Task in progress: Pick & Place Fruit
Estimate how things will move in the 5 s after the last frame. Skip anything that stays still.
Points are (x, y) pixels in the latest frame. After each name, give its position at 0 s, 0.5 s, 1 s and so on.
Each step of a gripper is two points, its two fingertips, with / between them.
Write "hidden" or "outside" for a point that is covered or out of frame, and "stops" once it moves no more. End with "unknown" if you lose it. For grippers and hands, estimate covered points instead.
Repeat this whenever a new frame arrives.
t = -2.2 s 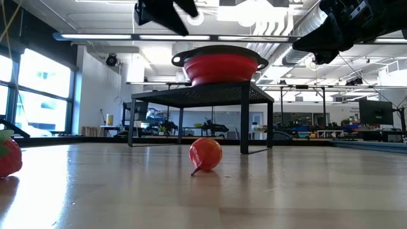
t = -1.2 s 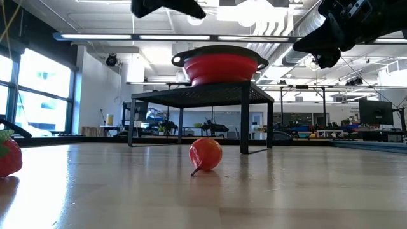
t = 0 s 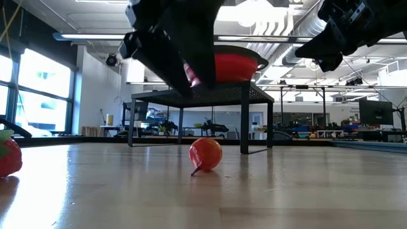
small red pear with stem: (205, 154) (205, 154) (208, 154) (216, 155) (212, 155) (214, 154) (215, 155) (215, 155) (217, 155) (219, 155) (235, 119)
robot's left gripper: (189, 96)/(210, 89) (191, 118)/(214, 114) (202, 121)/(228, 116) (204, 144)/(231, 142) (199, 154)/(225, 154) (200, 158)/(226, 160) (202, 159)/(228, 161) (205, 168)/(232, 173) (212, 169)/(229, 172) (214, 169)/(230, 171) (231, 132)/(246, 130)

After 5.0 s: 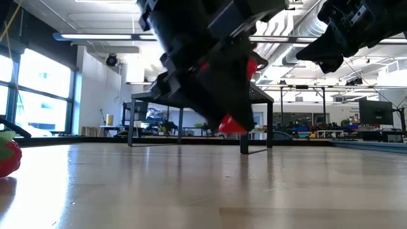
small red pear with stem: (235, 119) (273, 36) (257, 29) (242, 22) hidden hidden hidden hidden hidden hidden hidden
robot's left gripper: (231, 132)/(246, 130) (269, 50)/(282, 40) outside (239, 29)/(246, 24) (222, 54)/(229, 52) (223, 65)/(230, 62) (222, 66)/(233, 63) (218, 53)/(228, 49) (208, 30)/(215, 28) (216, 6)/(217, 5) outside

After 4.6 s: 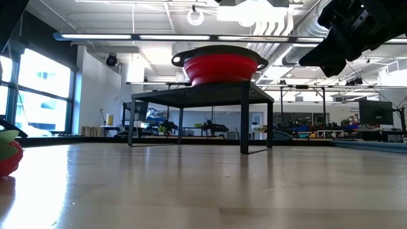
robot's left gripper: (218, 3)/(218, 2) outside outside (151, 32)/(151, 32) outside outside (91, 9)/(91, 9) outside outside outside/(16, 35) outside/(7, 74)
robot's right gripper: (299, 62)/(299, 62) (299, 62)/(299, 62) (299, 62)/(299, 62) (299, 62)/(299, 62) (295, 64)/(295, 64) (295, 65)/(295, 65) (301, 76)/(301, 76) (301, 76)/(301, 76) (303, 78)/(303, 78) (305, 82)/(305, 82) (305, 82)/(305, 82)

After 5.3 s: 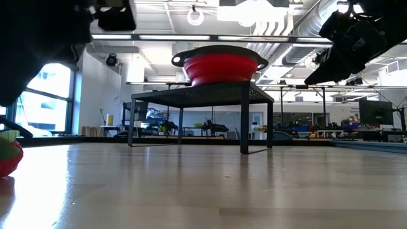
red strawberry with green leaves: (3, 156) (3, 156) (3, 156) (3, 156) (3, 156) (4, 156) (25, 153) (73, 144) (166, 121) (247, 55) (259, 20)
robot's left gripper: outside outside outside outside outside outside outside (20, 143)/(20, 143) (142, 128)/(142, 128) (248, 60)/(248, 60) (242, 18)/(242, 18)
robot's right gripper: (305, 82)/(305, 82) (305, 82)/(305, 82) (305, 82)/(305, 82) (305, 82)/(305, 82) (305, 82)/(305, 82) (305, 82)/(305, 82) (305, 82)/(305, 82) (305, 82)/(305, 82) (303, 79)/(303, 79) (298, 71)/(298, 71) (292, 63)/(292, 63)

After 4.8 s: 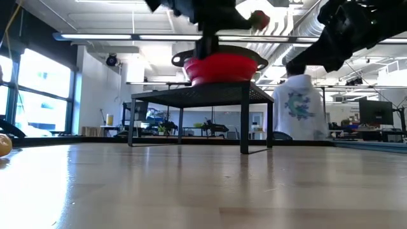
red strawberry with green leaves: (259, 20) hidden (216, 13) hidden hidden hidden hidden hidden hidden hidden hidden
robot's left gripper: (248, 28)/(248, 28) outside (207, 18)/(207, 18) (211, 44)/(211, 44) (200, 64)/(200, 64) (203, 65)/(204, 64) (204, 36)/(208, 33) (188, 14)/(189, 14) (153, 25)/(153, 25) (133, 55)/(133, 55) (111, 67)/(111, 67)
robot's right gripper: (293, 61)/(293, 61) (295, 66)/(295, 66) (295, 66)/(295, 66) (295, 66)/(295, 66) (295, 67)/(295, 67) (295, 67)/(295, 67) (296, 69)/(296, 69) (296, 69)/(296, 69) (296, 70)/(296, 70) (296, 69)/(296, 69) (293, 62)/(293, 62)

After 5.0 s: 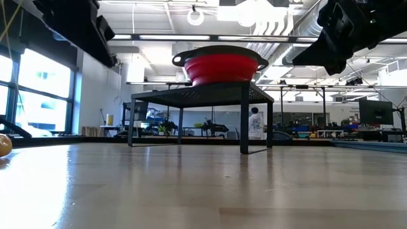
brown kiwi: hidden hidden hidden hidden hidden hidden hidden (21, 140) (70, 140) (88, 140) (104, 140)
robot's left gripper: (111, 67)/(111, 67) (72, 32)/(72, 32) (19, 12)/(19, 12) outside outside outside outside outside (39, 131)/(39, 131) (69, 121)/(69, 121) (85, 116)/(85, 116)
robot's right gripper: (293, 62)/(293, 62) (289, 52)/(289, 52) (290, 59)/(290, 59) (292, 62)/(292, 62) (291, 75)/(291, 75) (288, 94)/(288, 94) (285, 92)/(285, 92) (285, 93)/(285, 93) (285, 93)/(285, 93) (283, 89)/(283, 89) (282, 88)/(282, 88)

